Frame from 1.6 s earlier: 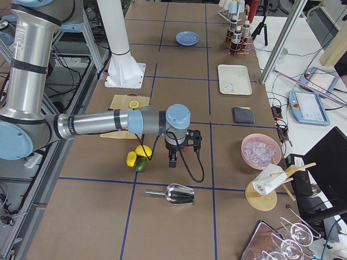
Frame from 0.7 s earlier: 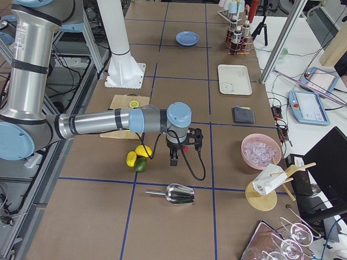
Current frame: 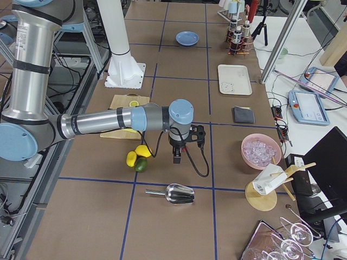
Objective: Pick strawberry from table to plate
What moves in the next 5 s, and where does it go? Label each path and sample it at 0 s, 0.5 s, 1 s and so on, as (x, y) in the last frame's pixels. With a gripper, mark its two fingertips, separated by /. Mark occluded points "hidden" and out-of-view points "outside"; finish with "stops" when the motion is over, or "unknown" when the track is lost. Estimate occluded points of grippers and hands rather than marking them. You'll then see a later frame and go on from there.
blue plate: (187, 38) (187, 38) (187, 38) (187, 38) (187, 38) (187, 38) (187, 39) (187, 39) (188, 41) (190, 47) (187, 62)
robot's left gripper: outside/(190, 1) outside/(190, 1) outside/(190, 1) (191, 9)/(188, 11) (189, 23)/(187, 26) (189, 30)/(187, 33) (188, 33)/(186, 36) (187, 35)/(186, 37) (188, 35)/(188, 36) (188, 44)/(188, 44) (184, 63)/(184, 63)
robot's right gripper: (176, 143)/(176, 160) (178, 141)/(178, 159) (179, 140)/(180, 158) (179, 140)/(180, 157) (181, 140)/(182, 158) (181, 140)/(184, 158) (181, 140)/(183, 158) (181, 140)/(183, 158) (181, 139)/(183, 157) (181, 137)/(183, 155) (180, 135)/(182, 153)

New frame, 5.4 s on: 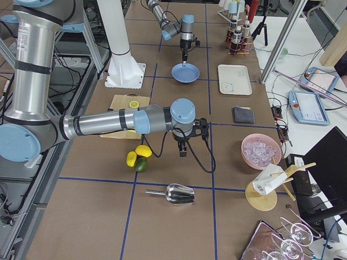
robot's left gripper: (182, 67)/(182, 68) (181, 69)/(181, 69) (180, 71)/(180, 71) (182, 68)/(182, 70) (186, 55)/(186, 56) (187, 47)/(187, 49) (186, 47)/(186, 48) (186, 47)/(186, 48) (186, 46)/(186, 48) (186, 45)/(186, 47) (187, 39)/(185, 41)
robot's right gripper: (180, 135)/(182, 152) (180, 135)/(182, 152) (180, 135)/(182, 152) (179, 133)/(181, 151) (183, 137)/(184, 152) (186, 141)/(186, 155) (186, 143)/(186, 154) (185, 145)/(186, 154) (185, 145)/(185, 153) (187, 135)/(187, 140) (190, 102)/(189, 107)

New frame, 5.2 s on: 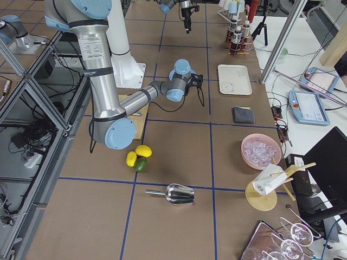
robot's left gripper: (188, 34)/(186, 36) (188, 21)/(185, 24) (188, 19)/(184, 22) (188, 19)/(184, 22) (188, 19)/(184, 22) (188, 19)/(184, 22) (188, 19)/(184, 22) (188, 19)/(184, 22) (188, 19)/(184, 21) (192, 11)/(188, 15) outside/(190, 3)
robot's right gripper: (188, 90)/(187, 94) (181, 70)/(180, 74) (181, 71)/(180, 74) (181, 73)/(180, 76) (181, 75)/(180, 78) (182, 76)/(180, 79) (182, 77)/(180, 80) (183, 72)/(179, 80) (182, 70)/(178, 79) (185, 97)/(184, 109) (193, 135)/(195, 152)

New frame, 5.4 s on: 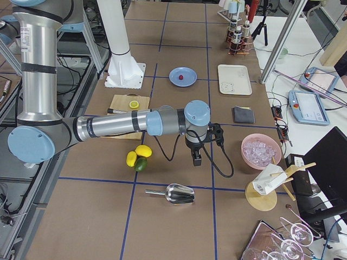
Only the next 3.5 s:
robot's right gripper: (192, 144)/(196, 162) (193, 141)/(195, 159) (189, 136)/(191, 153) (187, 139)/(190, 157) (186, 143)/(189, 161) (187, 144)/(189, 161) (187, 141)/(190, 159) (188, 141)/(191, 158)

